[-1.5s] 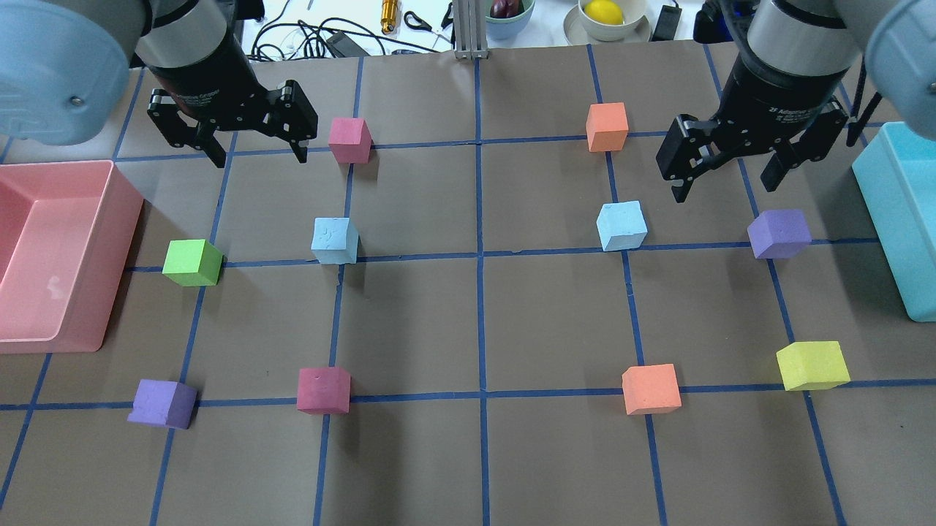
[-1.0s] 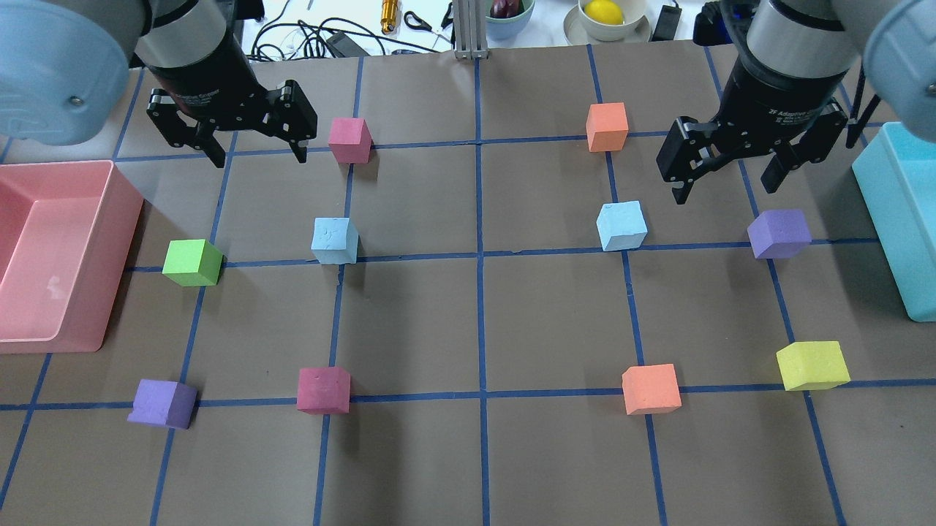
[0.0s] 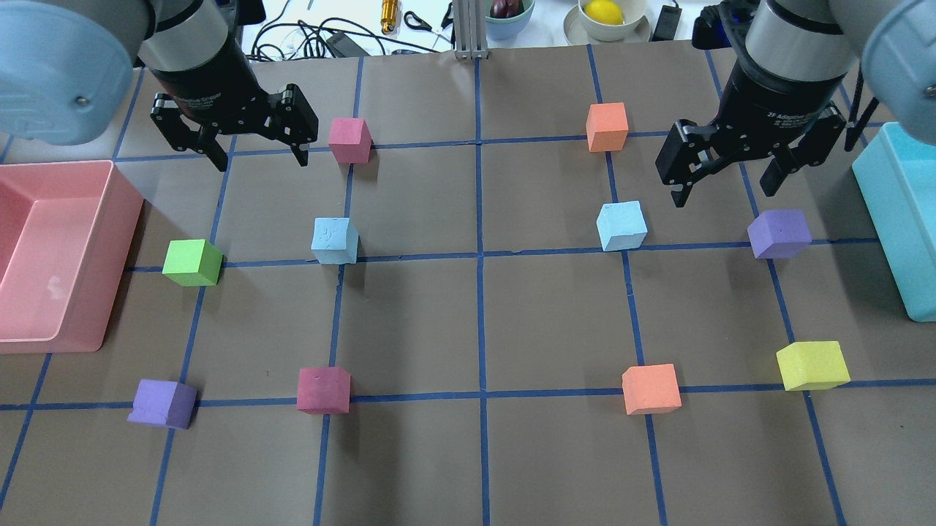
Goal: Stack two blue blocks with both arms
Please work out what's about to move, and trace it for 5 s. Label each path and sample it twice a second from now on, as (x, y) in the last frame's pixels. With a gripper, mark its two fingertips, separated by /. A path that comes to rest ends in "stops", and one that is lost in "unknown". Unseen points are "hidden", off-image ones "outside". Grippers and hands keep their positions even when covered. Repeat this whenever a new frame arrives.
light blue block: (622, 225) (622, 225) (622, 225) (622, 225) (621, 225) (619, 225) (589, 192) (522, 159) (490, 156) (478, 168) (478, 171)
light blue block: (335, 240) (335, 240) (335, 240) (335, 240) (335, 240) (335, 240) (337, 241) (334, 236) (328, 229) (320, 191) (324, 157)
robot's left gripper: (234, 173)/(306, 168) (263, 198)/(326, 193) (293, 234)/(348, 230) (307, 248)/(358, 245) (311, 248)/(361, 245) (313, 245)/(363, 243) (325, 248)/(354, 246) (322, 243)/(352, 241) (310, 225)/(341, 224) (305, 188)/(335, 188) (311, 160)/(341, 160)
robot's right gripper: (678, 201)/(759, 191) (647, 185)/(716, 177) (619, 189)/(677, 182) (602, 212)/(654, 206) (598, 229)/(648, 223) (601, 231)/(641, 225) (587, 197)/(619, 193) (506, 159)/(537, 158) (473, 163)/(501, 162) (465, 172)/(492, 172) (458, 170)/(501, 170)

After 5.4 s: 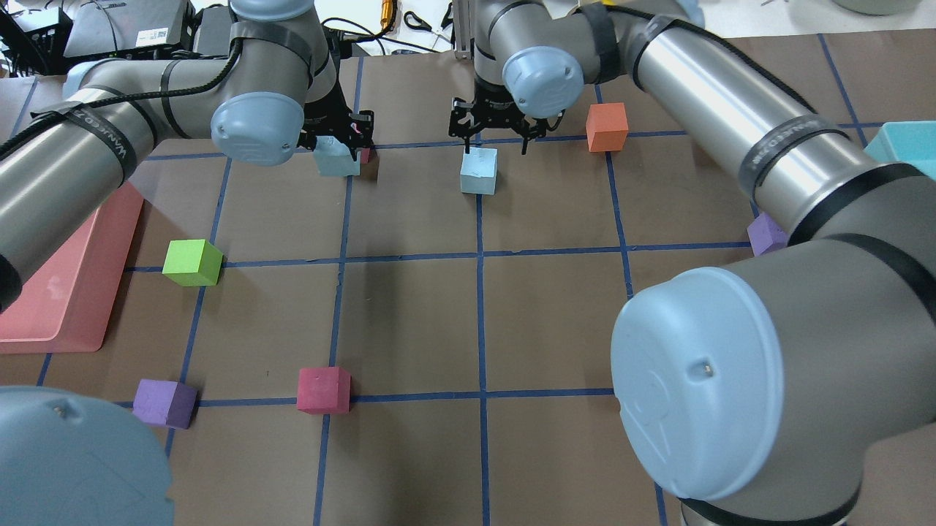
light blue block: (338, 153) (378, 145) (436, 126) (472, 145) stops
robot's left gripper: (323, 156)/(354, 156) (361, 148)/(391, 147) (421, 126)/(450, 124) (460, 154)/(488, 153) (465, 161)/(493, 160) (463, 157)/(491, 157) (464, 155)/(491, 155) (456, 155)/(495, 156) (416, 117)/(471, 118) (282, 84)/(351, 91) (223, 126)/(300, 130)
robot's right gripper: (474, 149)/(525, 150) (564, 112)/(624, 114) (640, 163)/(711, 159) (655, 190)/(729, 186) (662, 207)/(740, 205) (662, 204)/(741, 201) stops

